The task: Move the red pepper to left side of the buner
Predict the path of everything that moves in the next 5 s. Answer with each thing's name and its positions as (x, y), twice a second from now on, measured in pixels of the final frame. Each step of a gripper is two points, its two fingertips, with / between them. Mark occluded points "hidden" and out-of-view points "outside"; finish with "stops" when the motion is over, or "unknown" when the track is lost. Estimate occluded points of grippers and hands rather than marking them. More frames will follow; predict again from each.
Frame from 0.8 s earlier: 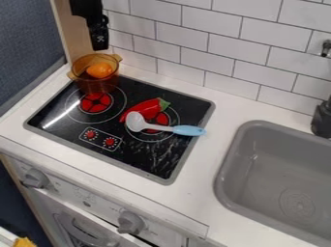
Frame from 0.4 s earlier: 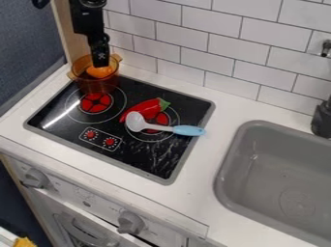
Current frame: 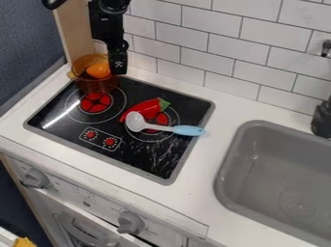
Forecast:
red chili pepper: (146, 109) (146, 109) (146, 109) (146, 109) (145, 109) (144, 108) (120, 79) (82, 73) (76, 89) (70, 105) (68, 113)
black robot gripper: (118, 74)/(114, 57) (132, 88)/(128, 71) (145, 105)/(140, 88) (151, 113)/(146, 97) (151, 114)/(146, 100) (150, 114)/(145, 102) (124, 84)/(120, 73) (85, 80)/(81, 69) (80, 96)/(76, 84) (75, 112)/(72, 100) (74, 118)/(70, 105)

